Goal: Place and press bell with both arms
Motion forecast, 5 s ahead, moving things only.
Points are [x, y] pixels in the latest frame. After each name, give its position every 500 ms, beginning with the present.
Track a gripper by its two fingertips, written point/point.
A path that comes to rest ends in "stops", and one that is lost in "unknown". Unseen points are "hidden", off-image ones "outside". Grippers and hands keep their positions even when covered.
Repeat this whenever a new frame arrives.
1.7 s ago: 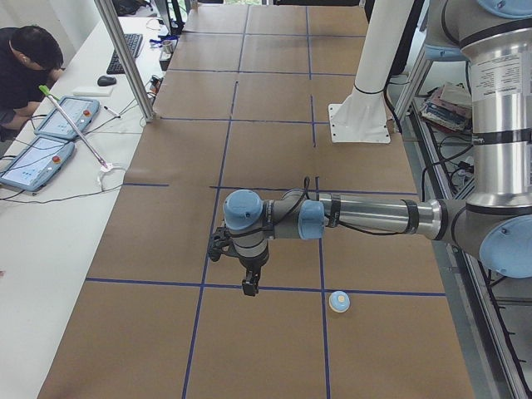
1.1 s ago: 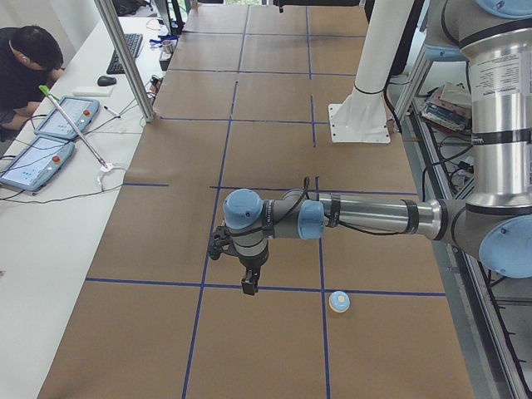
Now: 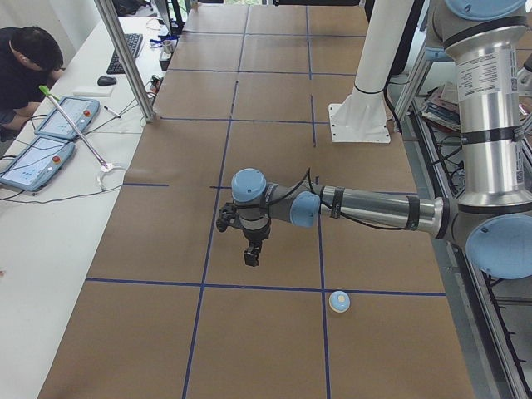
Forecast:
small blue and white bell: [339, 302] [339, 302] [339, 302] [338, 300] [328, 285] [319, 271] [303, 237] [282, 188] [264, 144] [249, 118] [231, 115]
robot's left gripper: [254, 264]/[263, 240] [297, 294]/[305, 270] [326, 307]/[333, 282] [337, 312]/[343, 287] [337, 310]/[343, 289] [324, 290]/[330, 273] [295, 247]/[299, 232] [273, 190]/[273, 176] [265, 139]/[264, 127] [248, 119]/[245, 110] [235, 118]/[232, 109]

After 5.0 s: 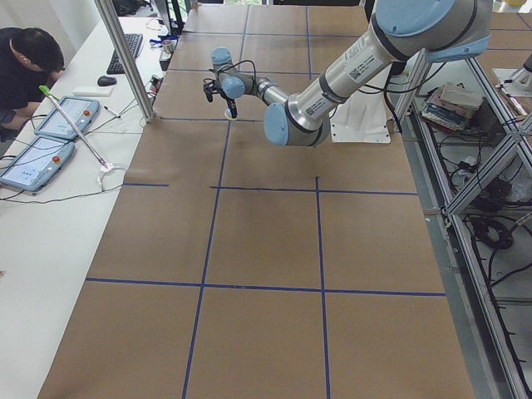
robot's left gripper: [235, 118]/[232, 109] [234, 118]/[230, 105] [232, 123]/[231, 108] [231, 147]/[234, 131] [229, 193]/[238, 173] [244, 247]/[254, 223] [261, 272]/[269, 245] stops
robot's right gripper: [283, 12]/[280, 6] [283, 12]/[280, 6] [281, 12]/[277, 7] [273, 22]/[270, 16] [260, 43]/[258, 38] [255, 85]/[255, 77] [242, 114]/[244, 103] [231, 116]/[232, 115] [226, 113]/[226, 113] [228, 115]/[228, 115] [230, 117]/[230, 117]

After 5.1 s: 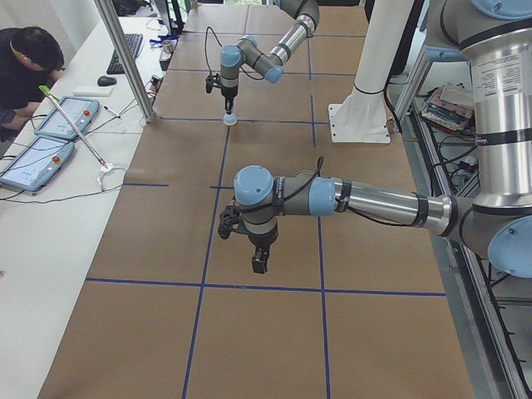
robot's left gripper: [263, 270]/[271, 242] [265, 275]/[271, 247] [262, 288]/[269, 260] [249, 283]/[256, 255] [238, 281]/[245, 253] [242, 286]/[249, 258] [247, 292]/[254, 264] [248, 301]/[255, 273] [248, 301]/[255, 273] [251, 296]/[257, 267] [251, 295]/[257, 266]
robot's right gripper: [230, 116]/[230, 116] [225, 106]/[225, 106] [231, 77]/[231, 77] [248, 45]/[248, 45] [265, 24]/[263, 22] [281, 14]/[278, 8] stops

